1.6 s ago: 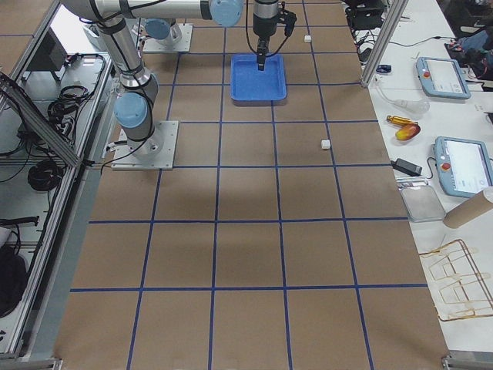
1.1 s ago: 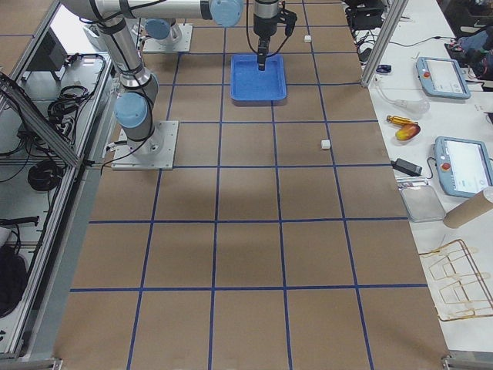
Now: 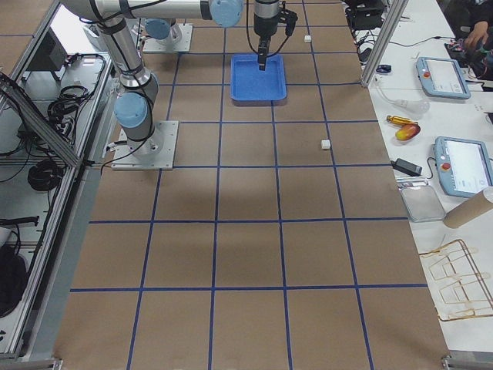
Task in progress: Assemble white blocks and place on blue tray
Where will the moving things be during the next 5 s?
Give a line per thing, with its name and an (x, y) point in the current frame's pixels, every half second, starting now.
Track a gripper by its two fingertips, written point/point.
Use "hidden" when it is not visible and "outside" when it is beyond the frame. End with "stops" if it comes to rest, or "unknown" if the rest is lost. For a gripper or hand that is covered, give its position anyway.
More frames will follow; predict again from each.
robot's left gripper: outside outside outside outside outside/(280, 1) (296, 1)/(296, 10) (297, 6)/(298, 15) (300, 19)/(301, 28) (306, 25)/(308, 34) (307, 33)/(309, 42) (307, 33)/(309, 43)
robot's right gripper: (265, 55)/(262, 70) (266, 56)/(263, 71) (270, 61)/(269, 78) (279, 77)/(281, 95) (290, 93)/(299, 112) (296, 104)/(307, 122) (300, 112)/(316, 127) (299, 123)/(317, 136) (309, 135)/(329, 144) (314, 139)/(335, 146) (318, 147)/(339, 150)

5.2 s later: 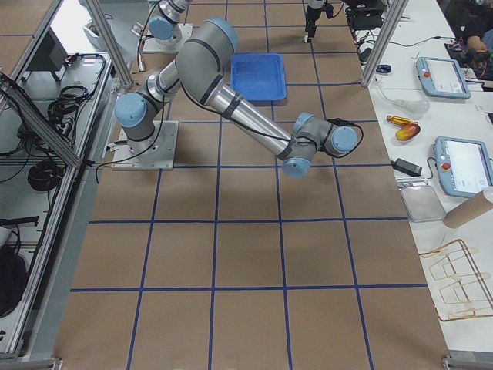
white block: (307, 39) (307, 39) (307, 39) (306, 36) (297, 35) (276, 42) (259, 59) (252, 71) stops
robot's left gripper: (307, 33)/(309, 43) (306, 34)/(308, 43) (306, 36)/(307, 43) (305, 38)/(306, 41) (300, 33)/(301, 36) (274, 41)/(274, 44) (259, 59)/(258, 63) (252, 70)/(252, 74) (249, 74)/(250, 78) stops

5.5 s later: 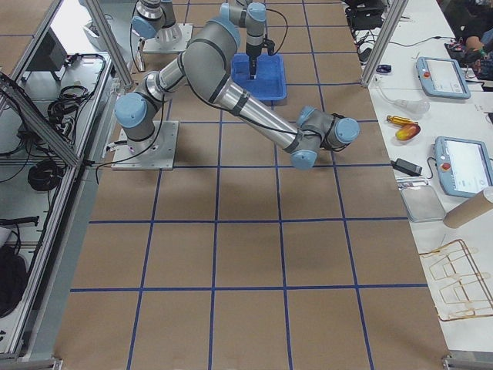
robot's left gripper: (251, 73)/(252, 79) (257, 62)/(258, 71) (255, 53)/(256, 63) (256, 54)/(257, 64) (254, 60)/(255, 63) (249, 64)/(249, 64) (251, 67)/(252, 67) (251, 69)/(251, 69) stops
robot's right gripper: (314, 146)/(331, 147) (320, 147)/(327, 147) (318, 141)/(326, 142) (317, 114)/(325, 116) (297, 91)/(304, 93) (271, 83)/(279, 84) (258, 79)/(265, 79) (252, 82)/(259, 81) stops

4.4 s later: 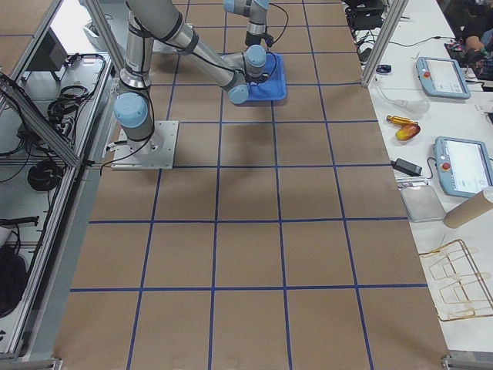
robot's right gripper: (250, 83)/(257, 83) (249, 83)/(256, 83) (249, 82)/(255, 82) (248, 81)/(255, 81) (248, 82)/(254, 81) (247, 81)/(254, 82) (247, 81)/(255, 82) (245, 79)/(260, 81) (252, 76)/(269, 83) (260, 78)/(274, 88) (272, 68)/(281, 83)

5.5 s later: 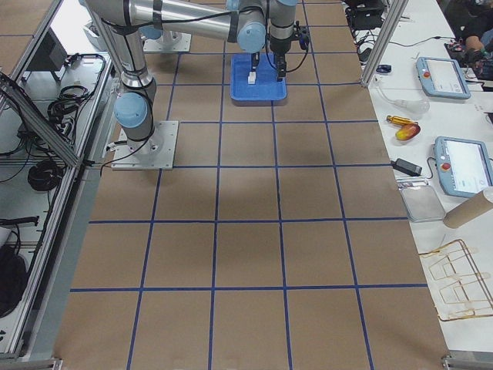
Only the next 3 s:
robot's left gripper: (253, 73)/(253, 73) (255, 71)/(255, 72) (260, 61)/(260, 61) (262, 40)/(262, 40) (259, 17)/(259, 19) outside outside
robot's right gripper: (276, 65)/(279, 81) (274, 55)/(272, 72) (265, 55)/(259, 70) stops

